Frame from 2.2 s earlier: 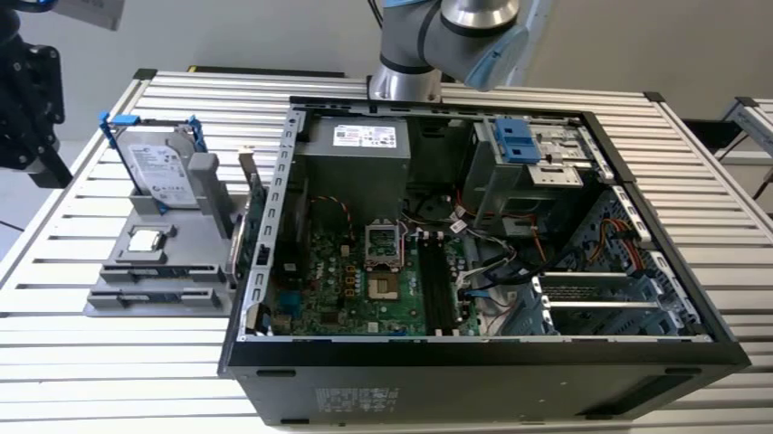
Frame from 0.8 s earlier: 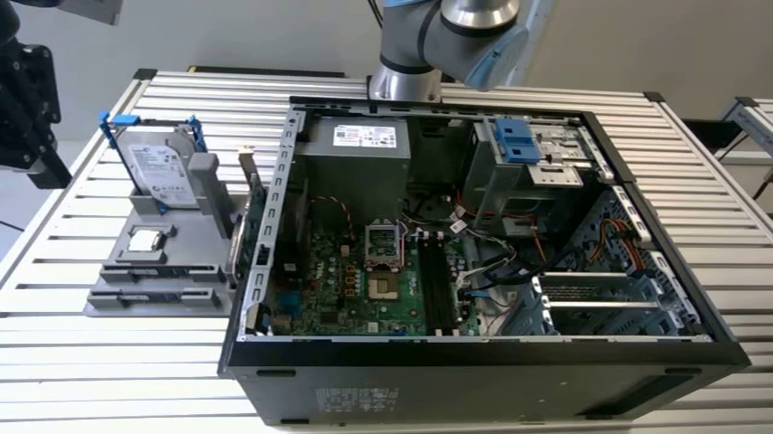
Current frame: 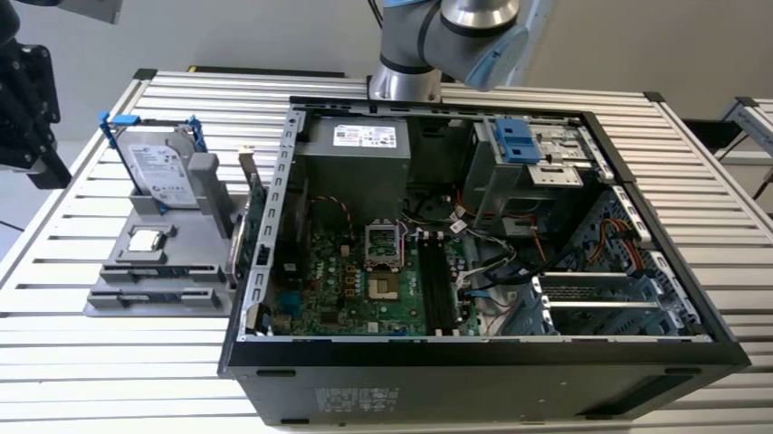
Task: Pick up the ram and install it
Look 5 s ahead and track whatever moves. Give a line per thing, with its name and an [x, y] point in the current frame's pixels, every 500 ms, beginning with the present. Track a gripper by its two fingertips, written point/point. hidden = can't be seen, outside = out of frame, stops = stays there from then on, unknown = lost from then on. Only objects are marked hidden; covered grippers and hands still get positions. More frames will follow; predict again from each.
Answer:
gripper: [57, 183]/[57, 183] [59, 182]/[59, 182] [61, 181]/[61, 181] [64, 181]/[64, 181] [66, 181]/[66, 181] [66, 181]/[66, 181] [74, 136]/[39, 208] [74, 136]/[39, 208] [74, 136]/[39, 208] [77, 136]/[38, 208] [81, 138]/[40, 209]

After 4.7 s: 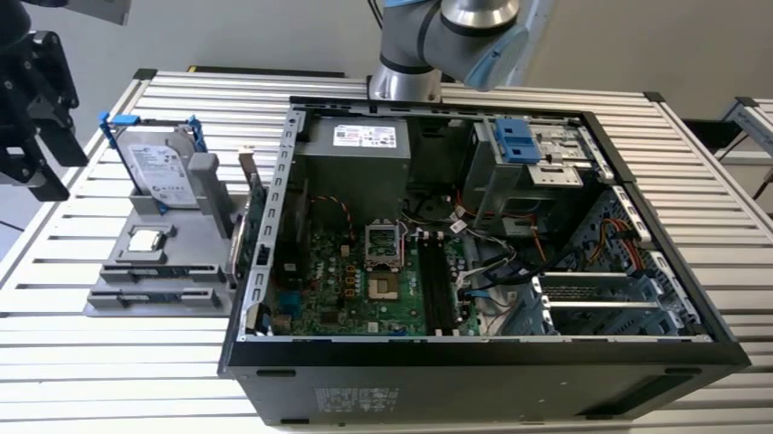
gripper: [79, 137]/[38, 208] [82, 138]/[41, 210] [84, 141]/[44, 212] [87, 143]/[47, 214] [89, 146]/[50, 216] [92, 148]/[54, 219] [94, 150]/[57, 220] [95, 150]/[57, 221] stops

